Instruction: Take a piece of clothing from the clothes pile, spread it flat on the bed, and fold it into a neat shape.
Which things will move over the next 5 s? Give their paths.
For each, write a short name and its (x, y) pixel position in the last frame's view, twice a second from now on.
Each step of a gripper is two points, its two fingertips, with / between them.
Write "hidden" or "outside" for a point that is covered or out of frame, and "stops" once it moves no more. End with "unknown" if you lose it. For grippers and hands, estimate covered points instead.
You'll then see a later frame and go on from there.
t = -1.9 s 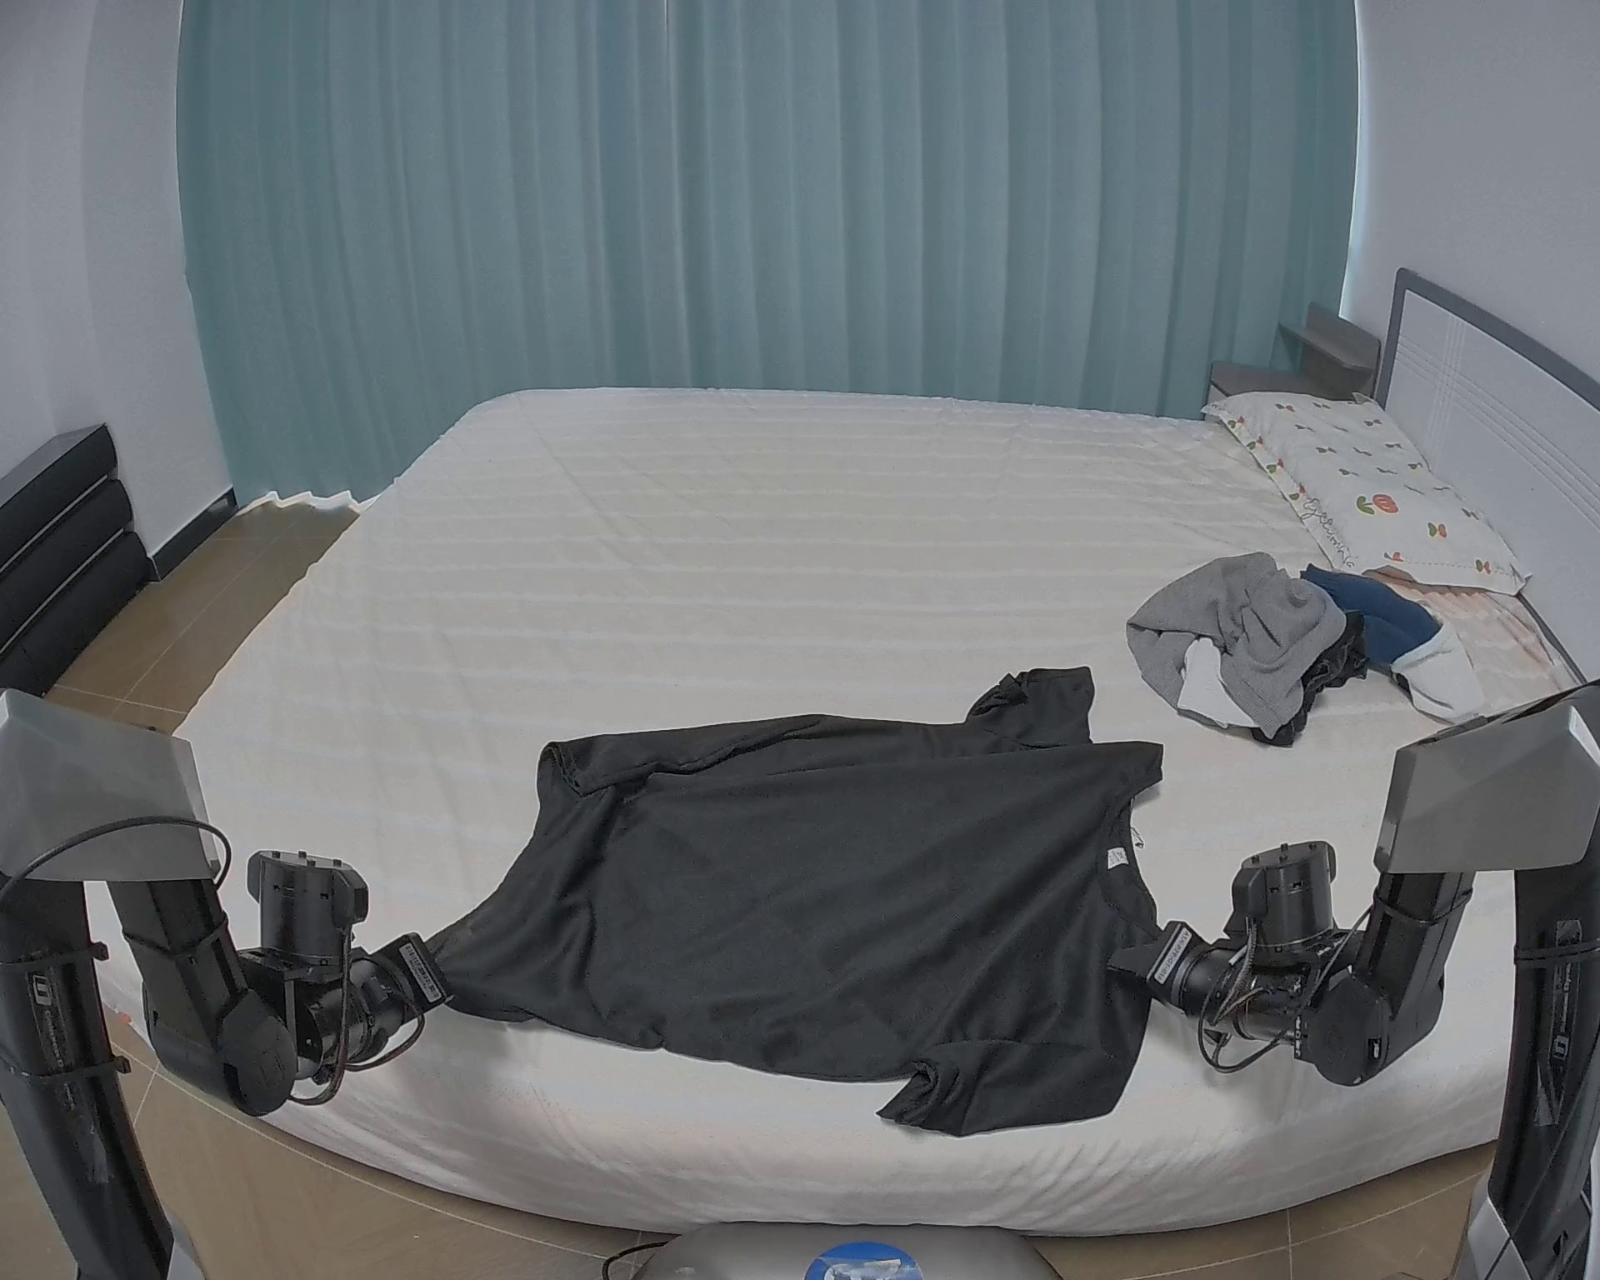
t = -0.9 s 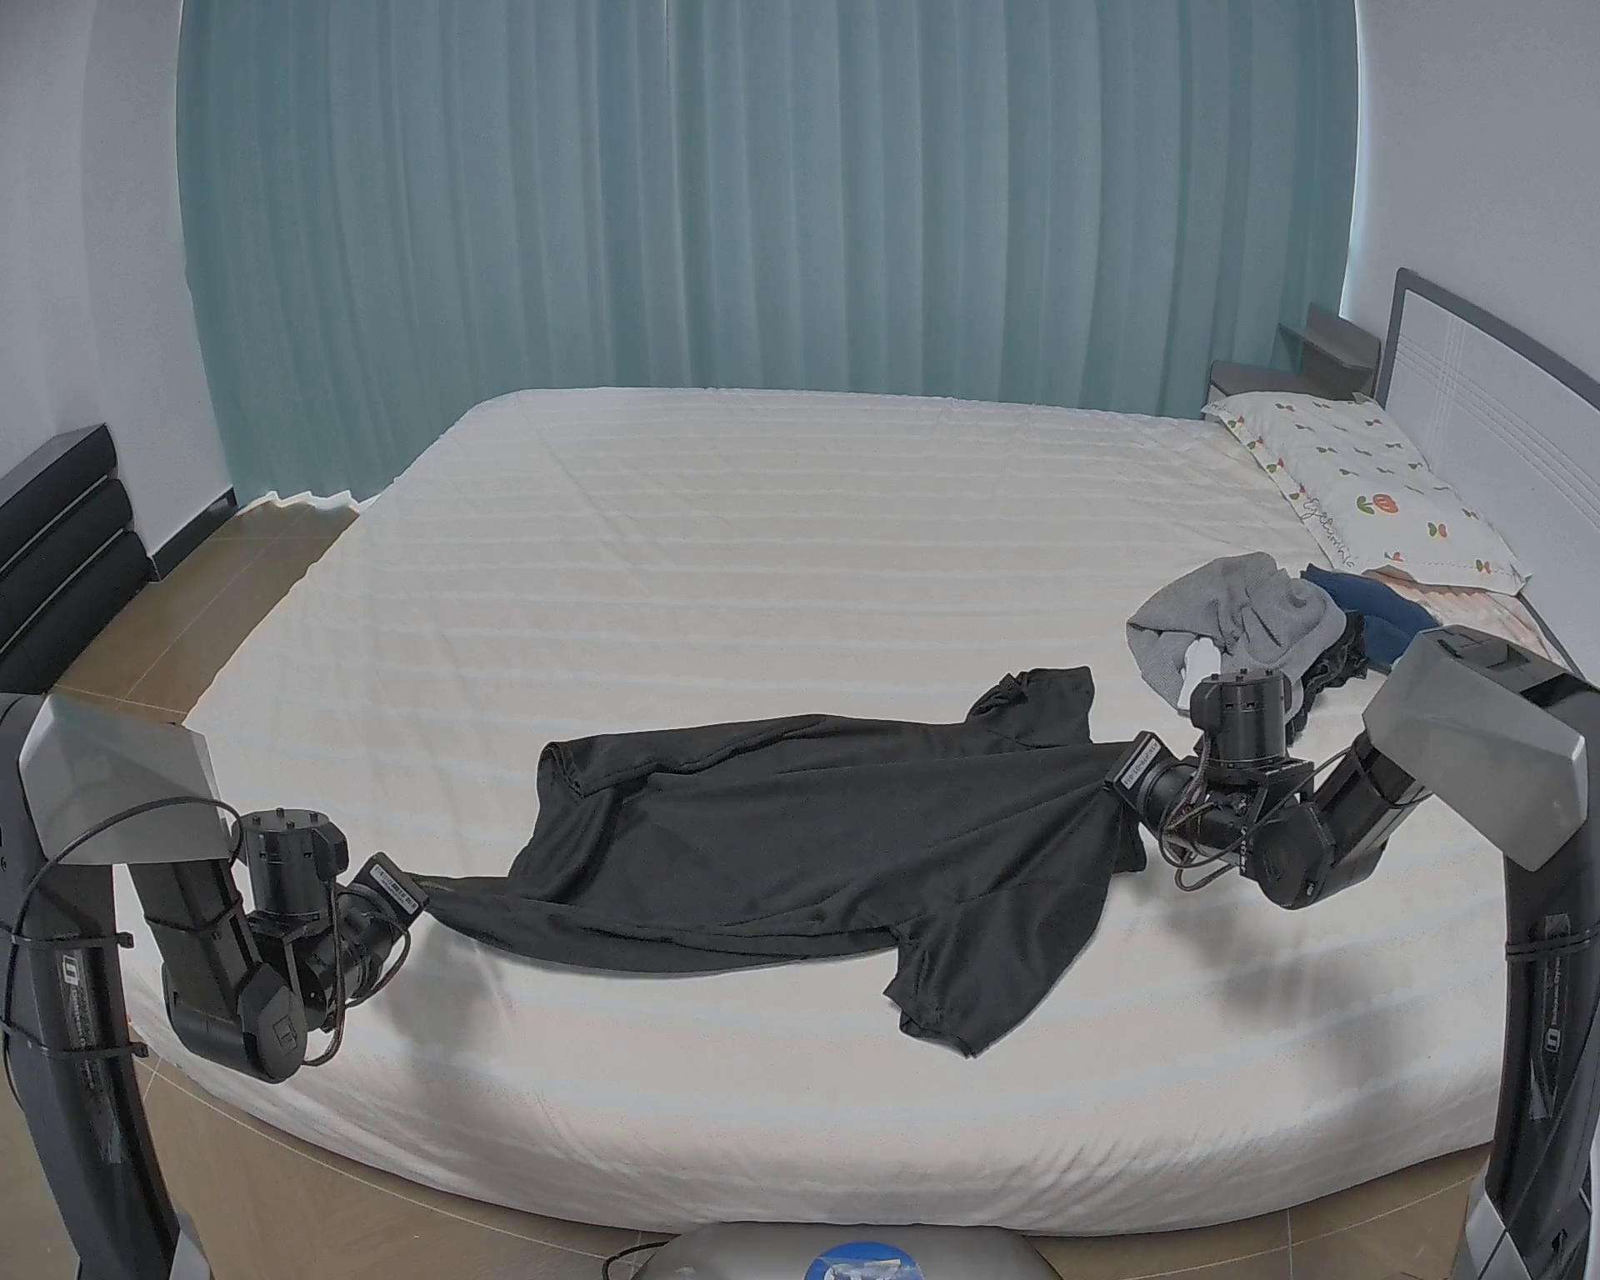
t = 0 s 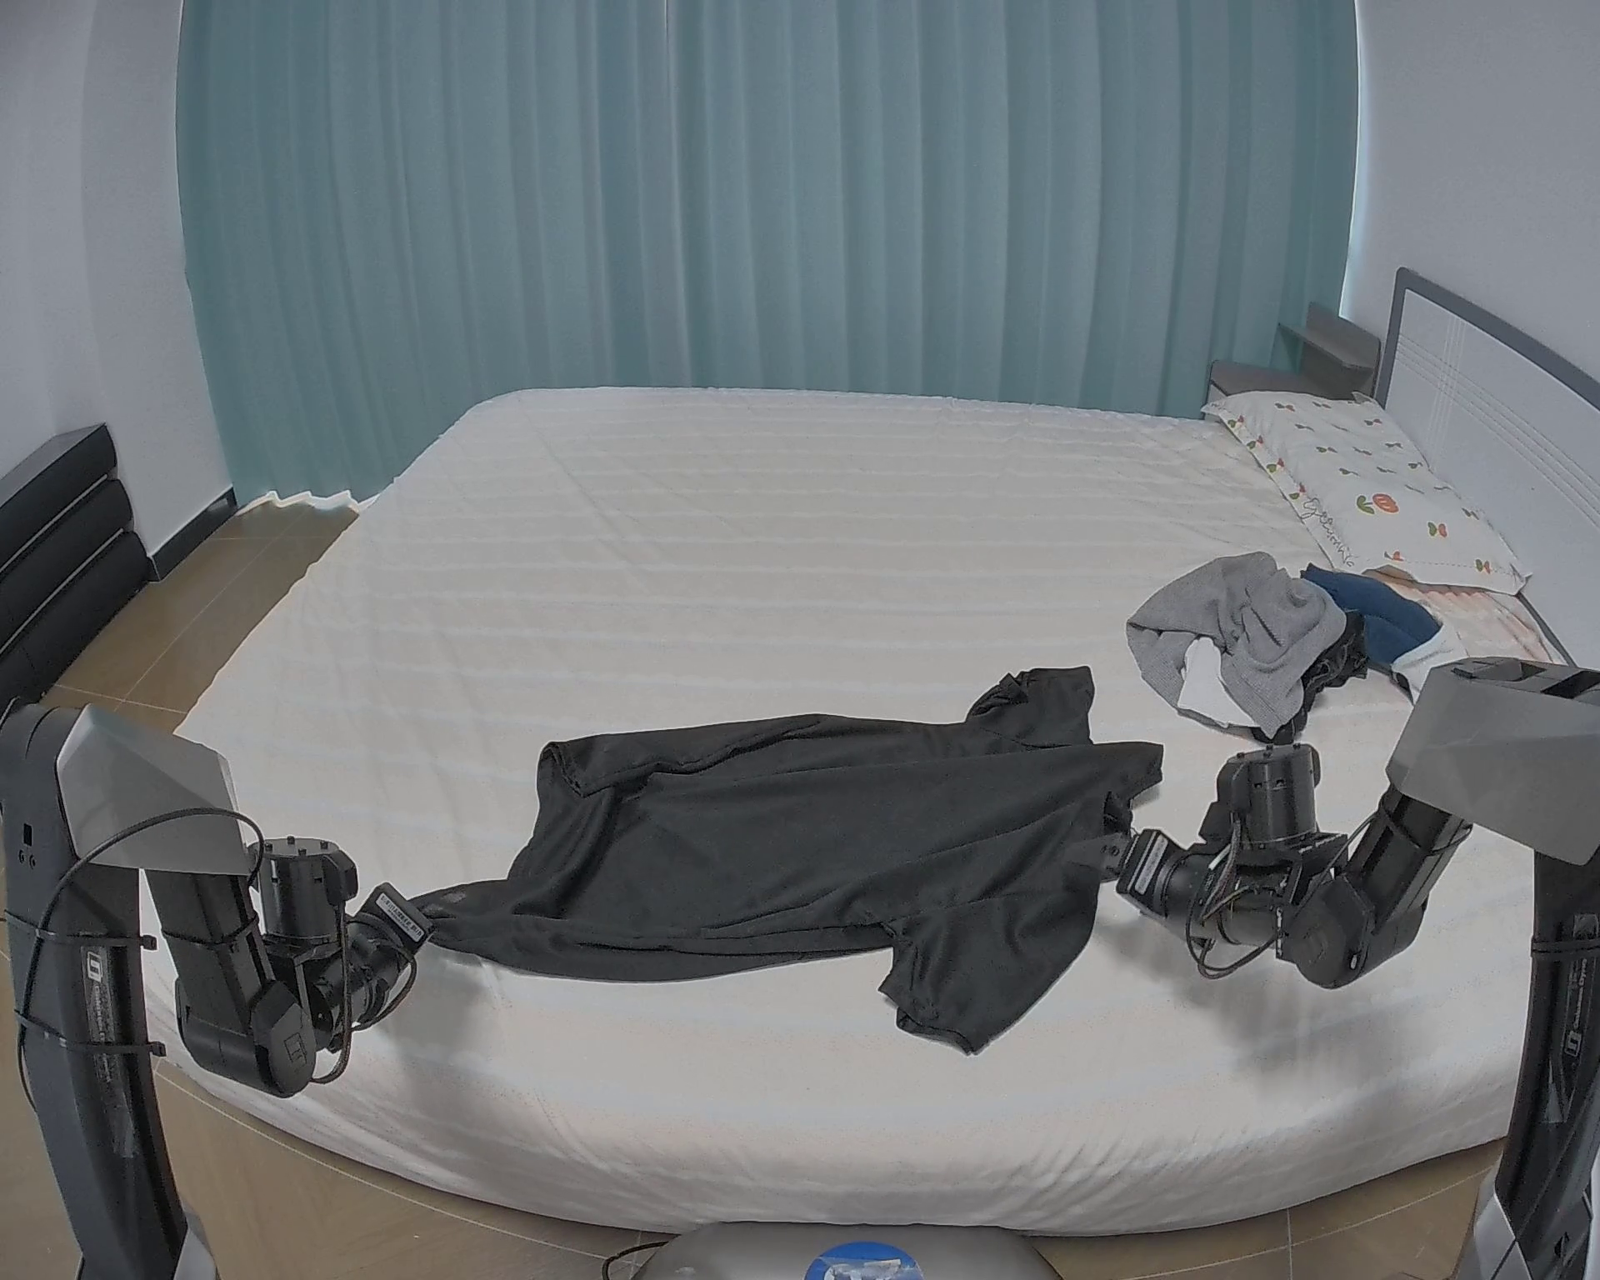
black T-shirt: (840, 850) (840, 850) (841, 854) (845, 865) (855, 910) (855, 920) (855, 922) (855, 922) (878, 931) (893, 953) (895, 967)
robot's left gripper: (408, 925)/(412, 921) (408, 927)/(411, 923) (408, 927)/(411, 923) (417, 958)/(421, 954) (435, 1032)/(441, 1030) (434, 1063)/(442, 1061) (394, 1062)/(488, 1040) (392, 1025)/(481, 994) (386, 1008)/(472, 972) (417, 946)/(495, 894) (497, 880)/(579, 825)
robot's right gripper: (1063, 861)/(1137, 910) (1007, 918)/(1090, 959) (1014, 933)/(1043, 946) (1106, 977)/(1110, 980) (1194, 1081)/(1199, 1082) (1191, 1095)/(1198, 1096) (1146, 1031)/(1231, 1064) (1149, 935)/(1207, 1008) (1145, 937)/(1203, 1009) (1140, 930)/(1196, 1006) (1121, 922)/(1171, 998)

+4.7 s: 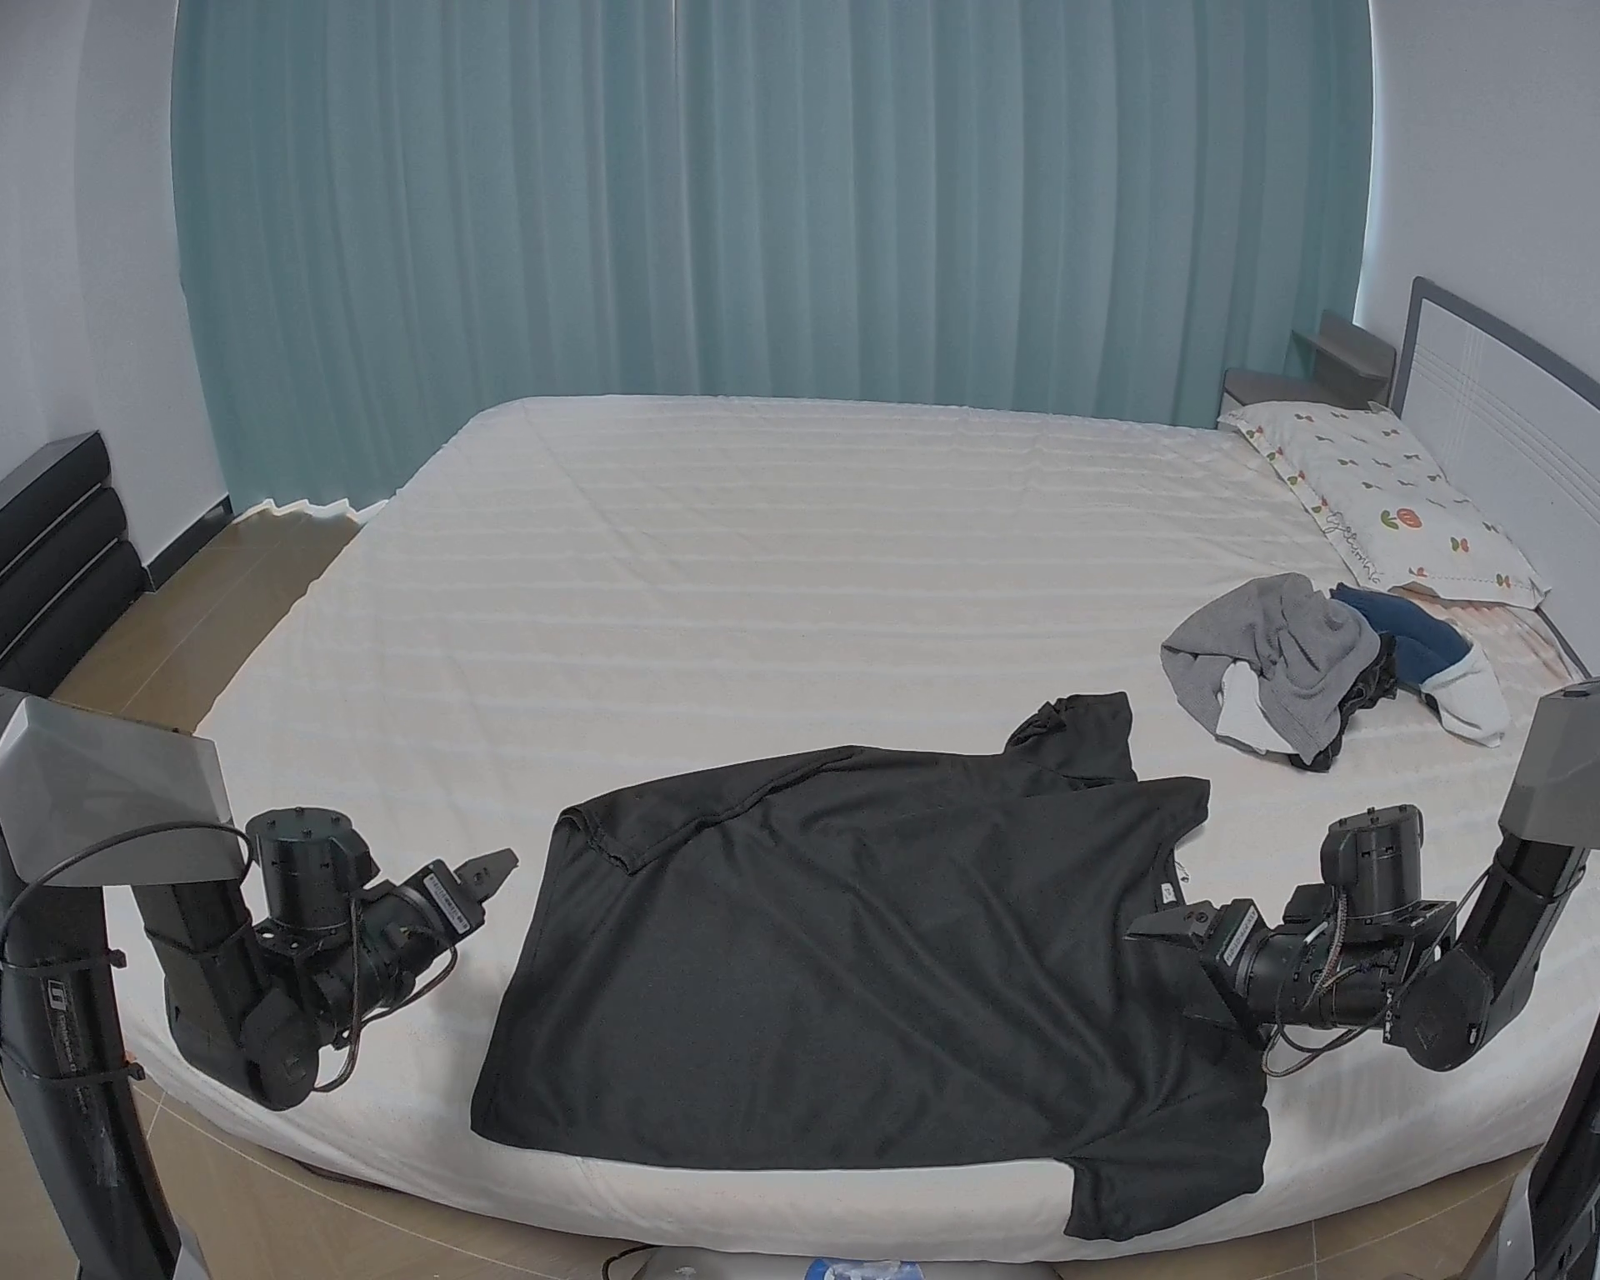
robot's left gripper: (438, 897)/(515, 842) (545, 869)/(629, 811) (605, 865)/(691, 809) (612, 870)/(697, 816) (625, 806)/(634, 799) (573, 699)/(578, 694) (540, 728)/(556, 709) (514, 759)/(566, 682) (488, 783)/(539, 699) (480, 893)/(537, 805) (473, 915)/(528, 825)
robot's right gripper: (1133, 916)/(1185, 994) (1122, 918)/(1166, 999) (1117, 929)/(1158, 1011) (1115, 932)/(1157, 1014) (1115, 933)/(1156, 1014) (1113, 935)/(1155, 1016) (1113, 934)/(1155, 1015) (1136, 893)/(1173, 977) (1188, 828)/(1220, 913) (1159, 815)/(1208, 888) (1142, 841)/(1193, 903)

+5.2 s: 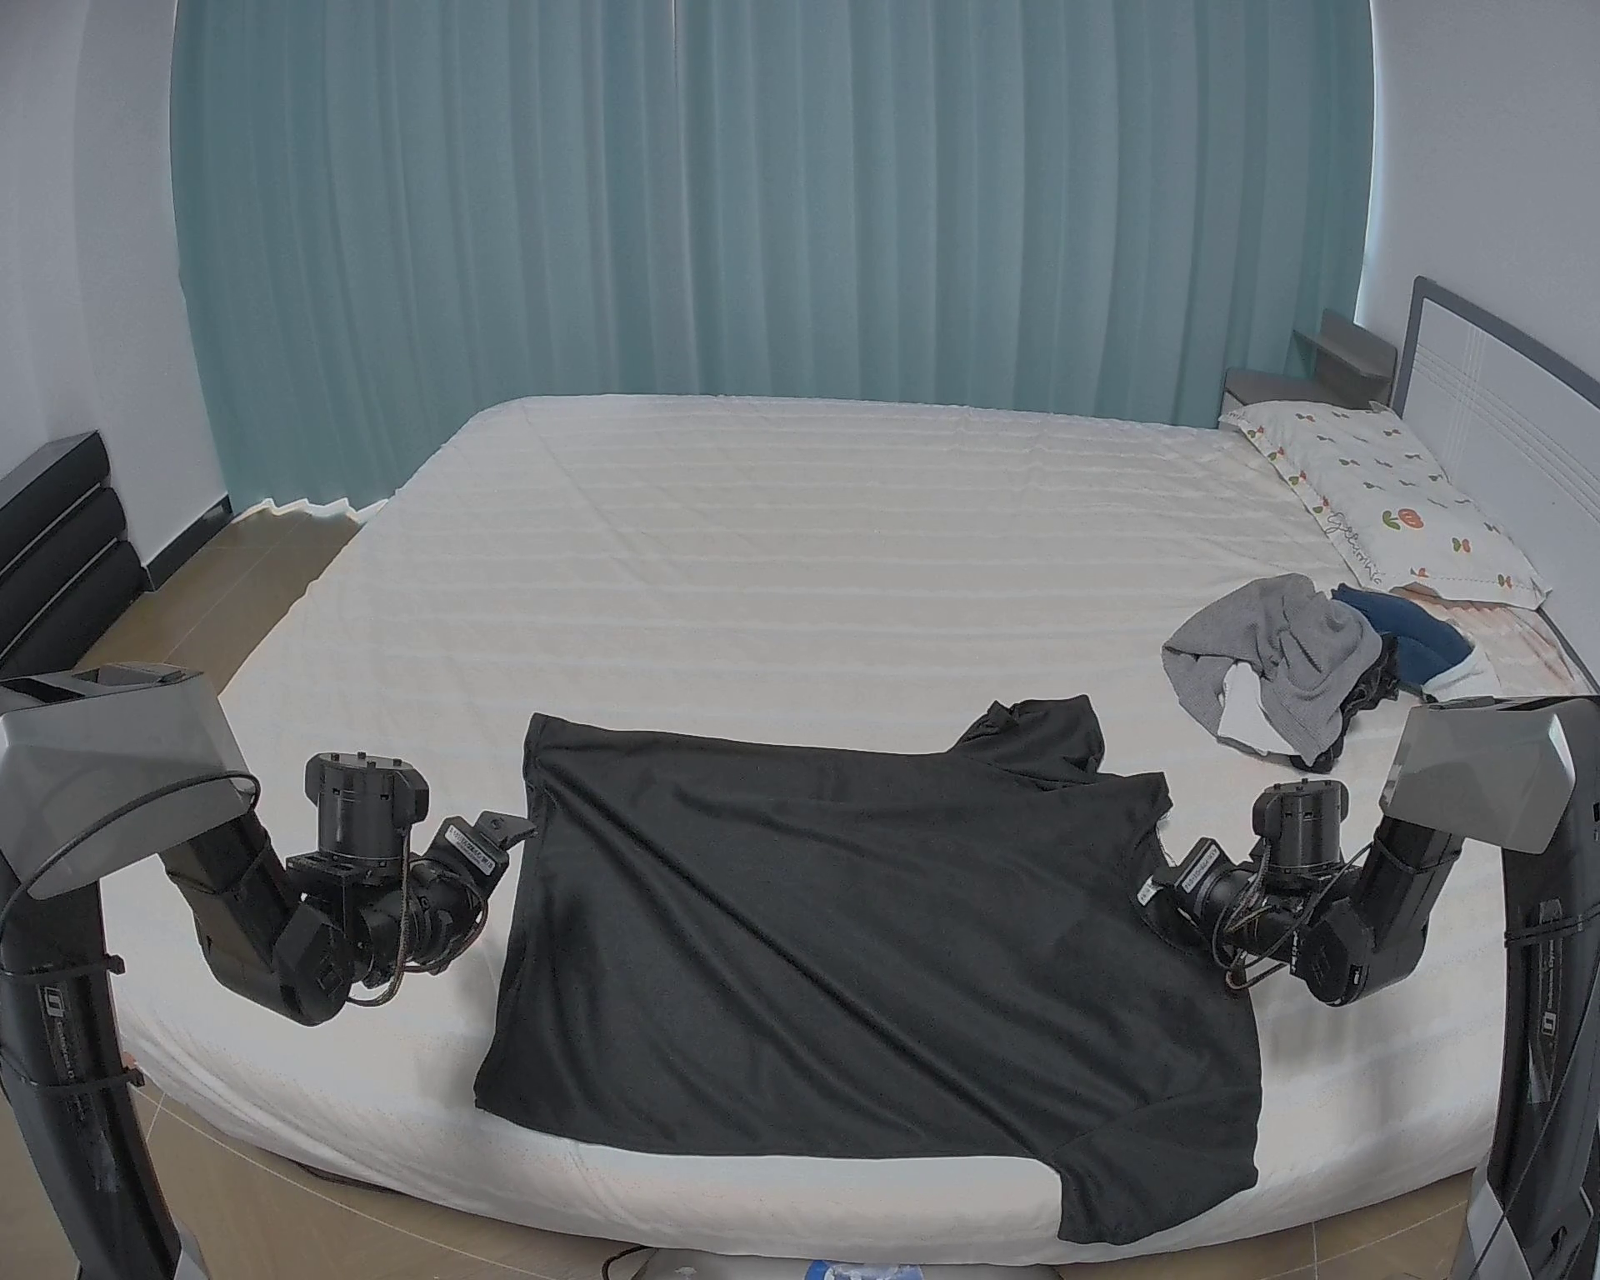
black T-shirt: (868, 950) (870, 950) (874, 950) (875, 950) (878, 939) (883, 917) (882, 913) (875, 914) (869, 916) stops
robot's left gripper: (473, 918)/(528, 829) (467, 946)/(531, 865) (465, 960)/(532, 882) (460, 983)/(536, 914) (468, 1029)/(550, 964) (464, 1071)/(550, 1012) (491, 1053)/(558, 1015) (468, 1065)/(474, 1062) (423, 1074)/(429, 1072) (417, 1067)/(423, 1065) (432, 1015)/(437, 1012)
robot's right gripper: (1168, 872)/(1178, 884) (1206, 867)/(1209, 871) (1235, 853)/(1238, 857) (1208, 817)/(1259, 886) (1215, 831)/(1262, 911) (1212, 850)/(1247, 939) (1208, 873)/(1253, 952) (1213, 936)/(1279, 987) (1201, 986)/(1273, 1028) (1166, 997)/(1231, 1031) (1204, 933)/(1208, 935)

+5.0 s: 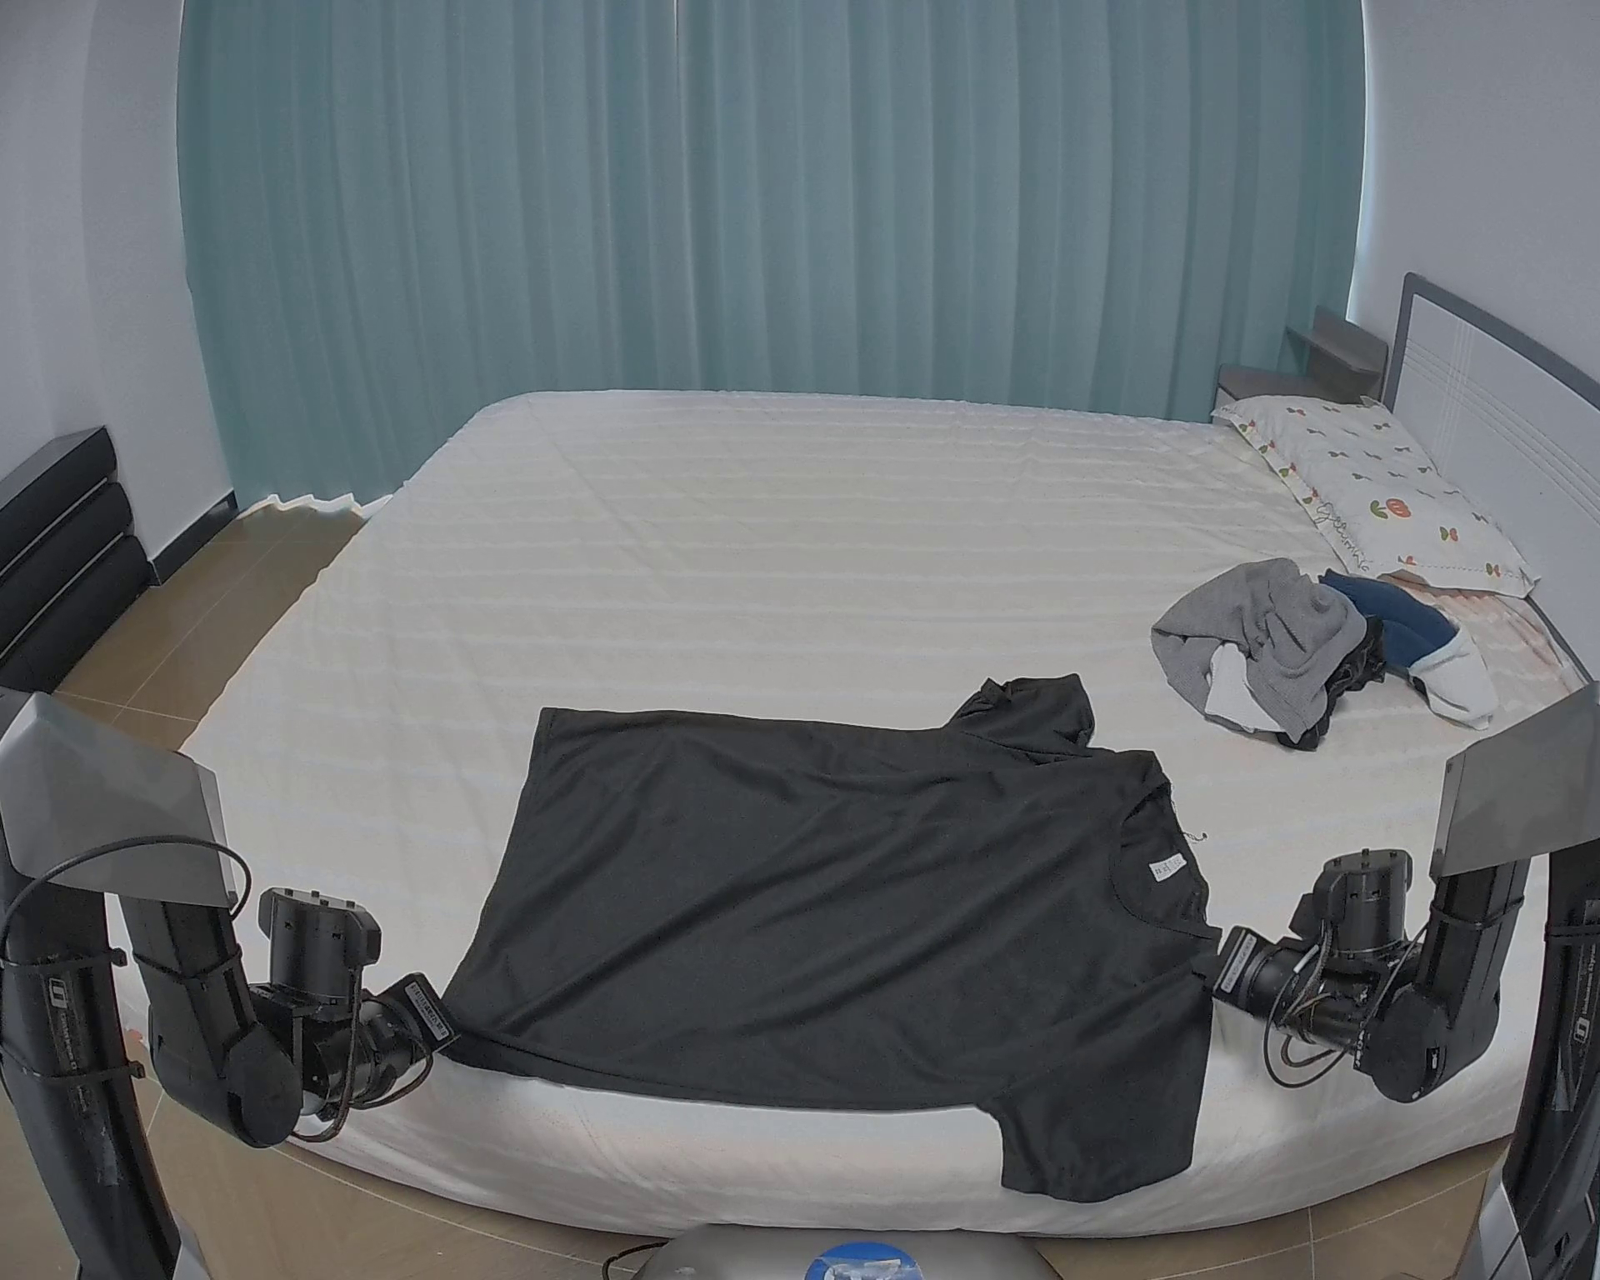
black T-shirt: (863, 913) (857, 895) (857, 895) (857, 895) (862, 905) (865, 923) (859, 936) (855, 940) (859, 938) (878, 953) (896, 973)
robot's left gripper: (431, 1017)/(436, 1014) (441, 1018)/(446, 1014) (442, 1024)/(447, 1021) (442, 1026)/(447, 1022) (441, 1034)/(446, 1030) (418, 1096)/(424, 1095) (429, 1137)/(435, 1136) (383, 1102)/(485, 1087) (365, 1027)/(454, 993) (368, 1014)/(449, 968) (380, 1003)/(456, 949)
robot's right gripper: (1204, 941)/(1208, 943) (1159, 876)/(1209, 909) (1161, 932)/(1229, 974) (1122, 1011)/(1177, 1032) (1198, 1075)/(1202, 1076) (1231, 1112)/(1236, 1113) (1253, 1115)/(1262, 1115) (1205, 1042)/(1290, 1059) (1198, 948)/(1277, 977) (1173, 891)/(1249, 928) (1143, 806)/(1218, 849)

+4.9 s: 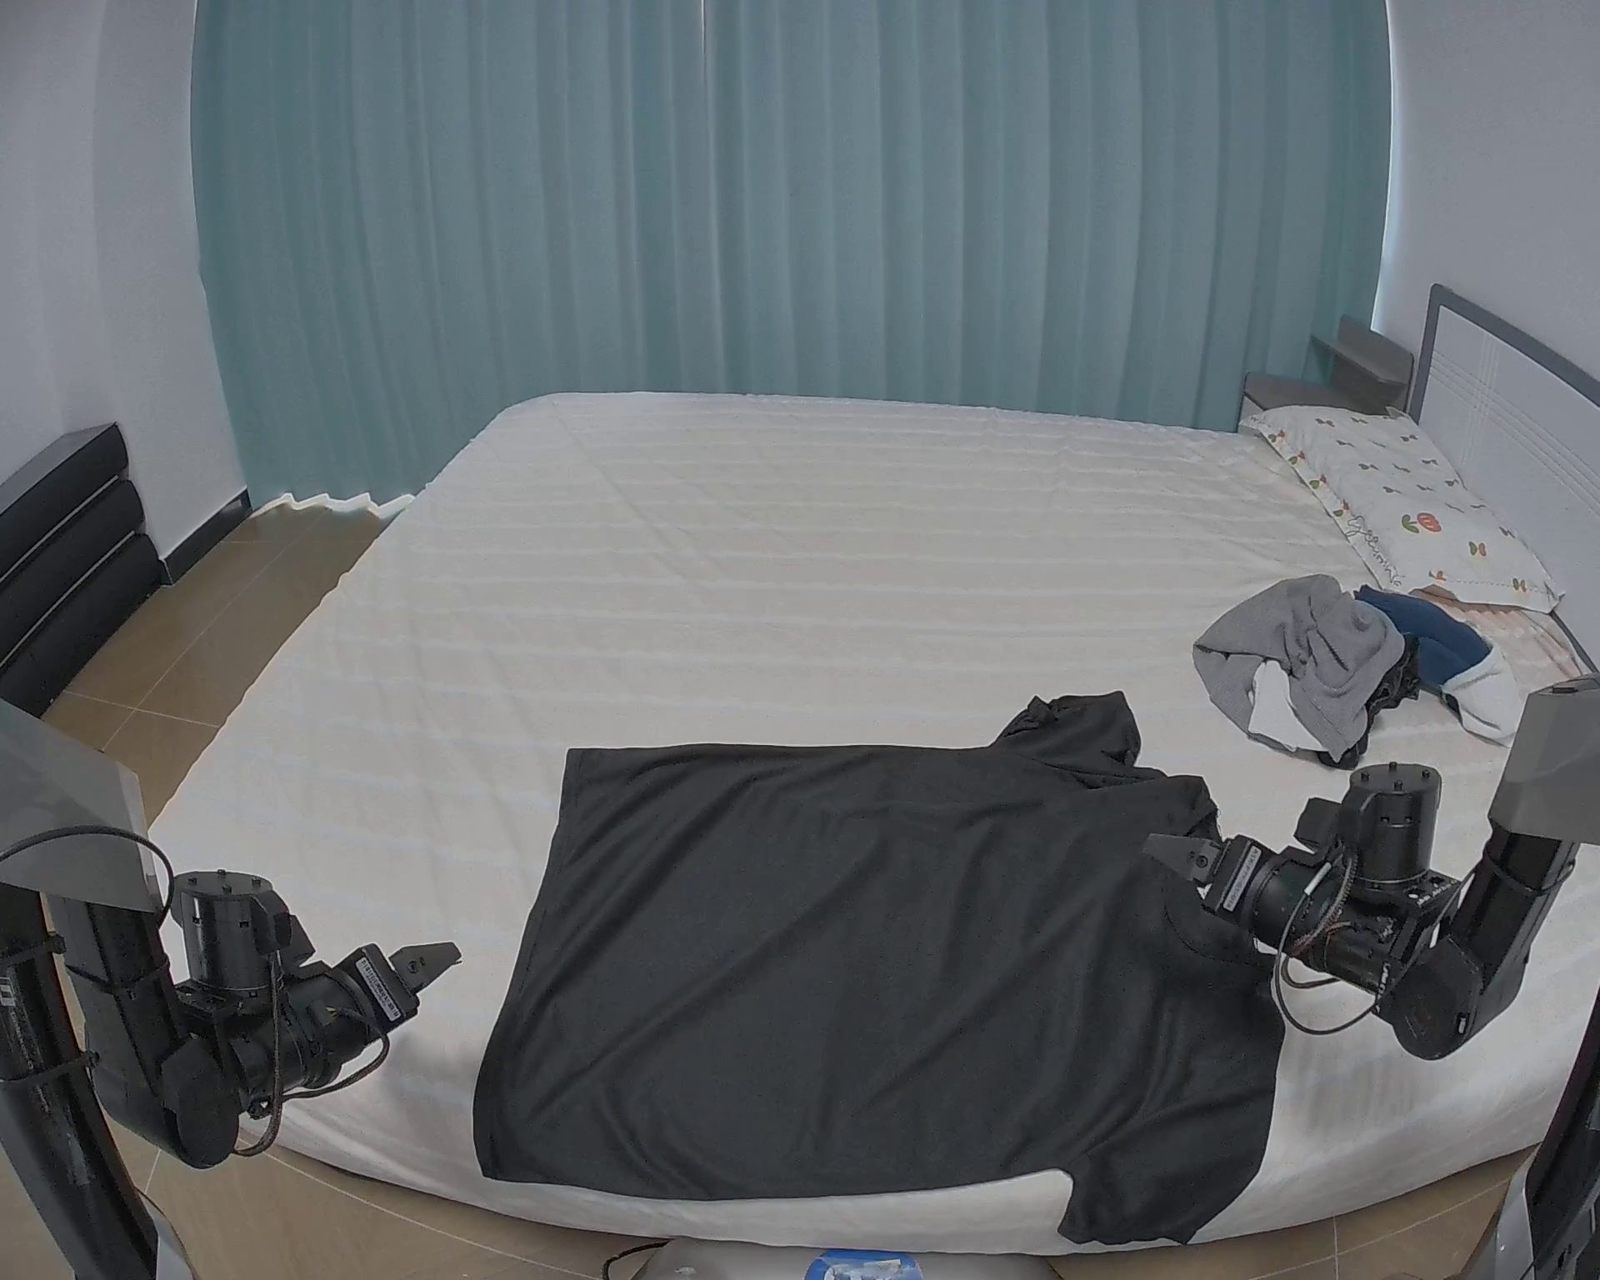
robot's left gripper: (378, 1002)/(454, 949) (387, 1010)/(460, 953) (398, 1028)/(472, 972) (401, 1036)/(475, 980) (404, 1038)/(478, 983) (404, 1039)/(478, 984) (404, 1041)/(479, 985) (405, 1041)/(479, 986) (408, 1000)/(476, 937) (456, 813)/(522, 742) (546, 784)/(611, 721)
robot's right gripper: (1153, 821)/(1227, 864) (1105, 714)/(1180, 764) (1113, 690)/(1182, 741) (1100, 705)/(1167, 753) (1102, 726)/(1150, 760) (1133, 688)/(1136, 691) (1142, 637)/(1146, 639) (1136, 678)/(1153, 690) (1128, 672)/(1190, 721) (1147, 696)/(1210, 747) (1151, 710)/(1213, 761)

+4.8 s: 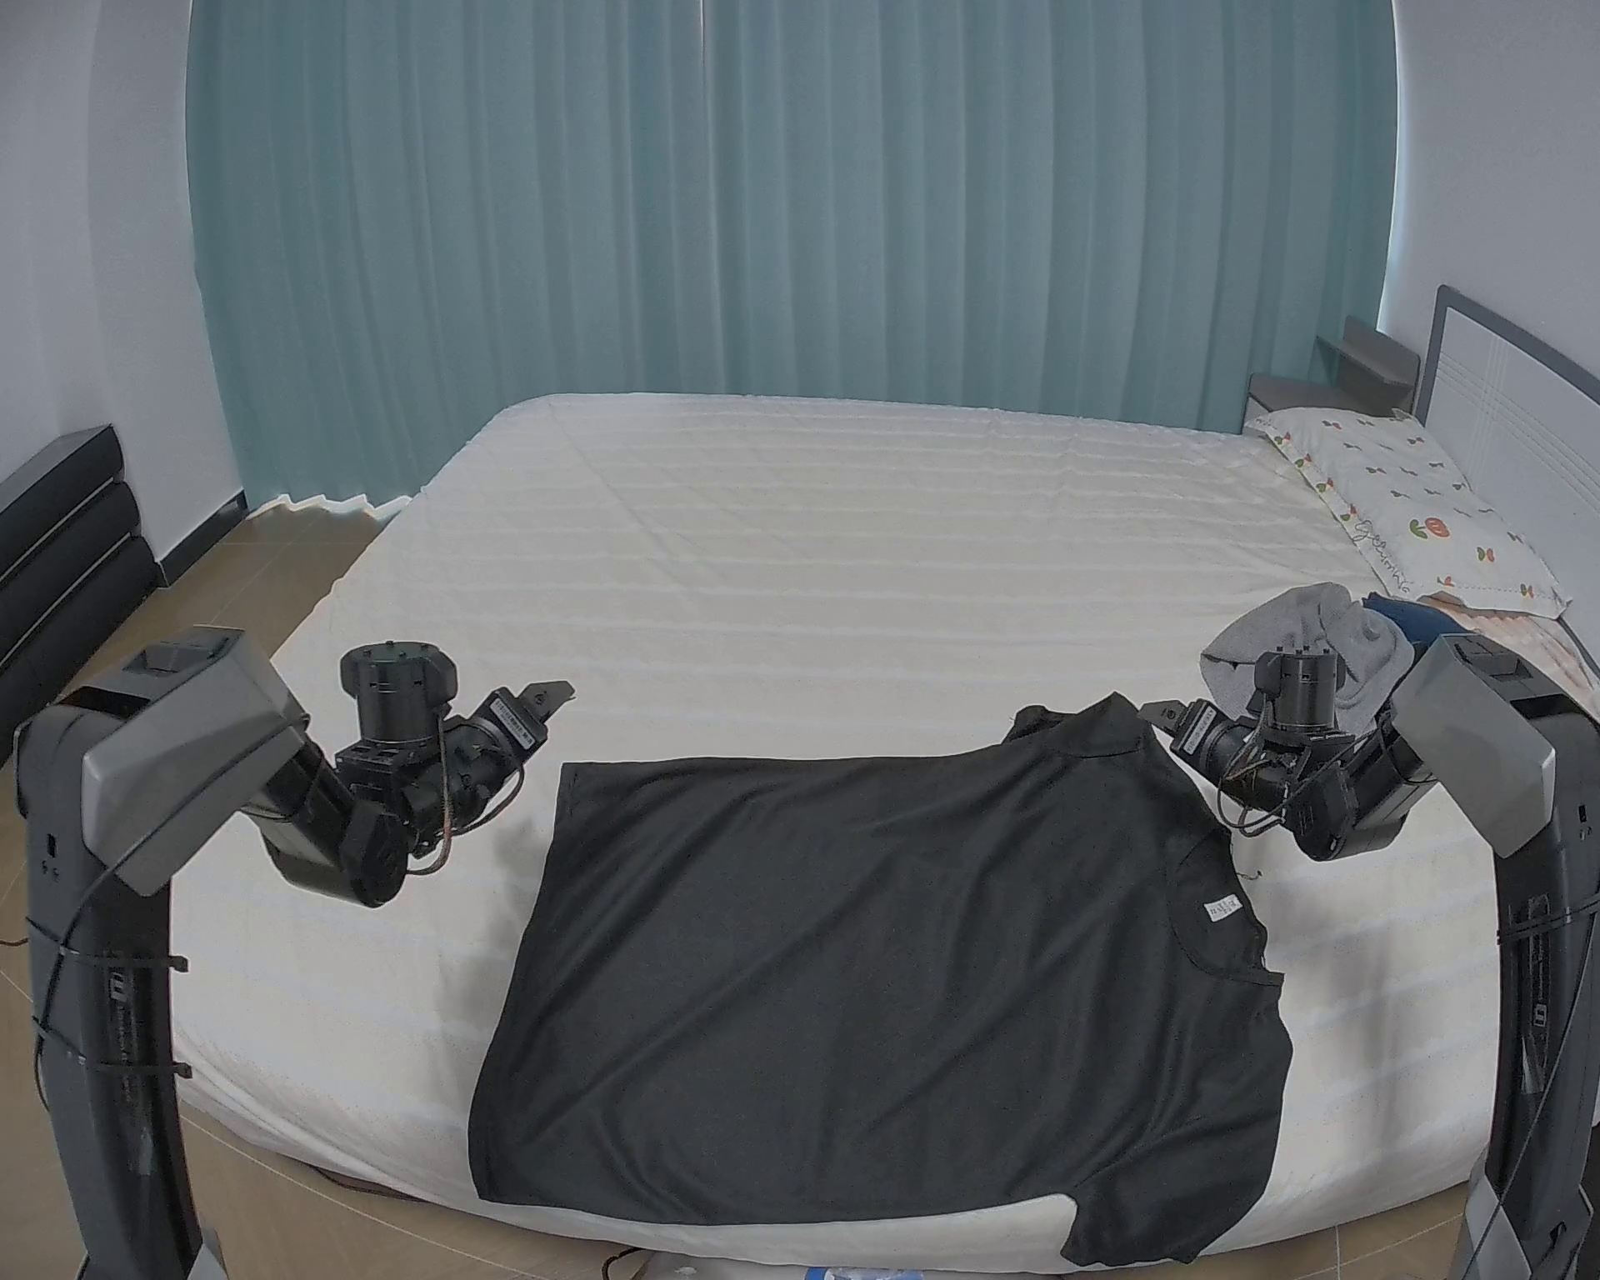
black T-shirt: (900, 985) (900, 985) (900, 984) (900, 980) (900, 980) (903, 978) (903, 975) (904, 972) (905, 970) (905, 970) (902, 947)
robot's left gripper: (514, 762)/(579, 694) (552, 796)/(618, 738) (576, 785)/(602, 764) (576, 748)/(579, 745) (576, 753)/(580, 749) (576, 749)/(580, 745) (558, 738)/(561, 735) (546, 754)/(558, 742) (509, 782)/(575, 719) (478, 839)/(550, 763) (495, 999)/(566, 915)
robot's right gripper: (1151, 705)/(1214, 756) (1158, 707)/(1217, 760) (1157, 716)/(1216, 770) (1145, 728)/(1204, 779) (1176, 748)/(1182, 754) (1193, 712)/(1196, 715) (1199, 694)/(1202, 697) (1183, 704)/(1202, 721) (1172, 719)/(1230, 775) (1214, 790)/(1272, 857) (1203, 911)/(1249, 981)

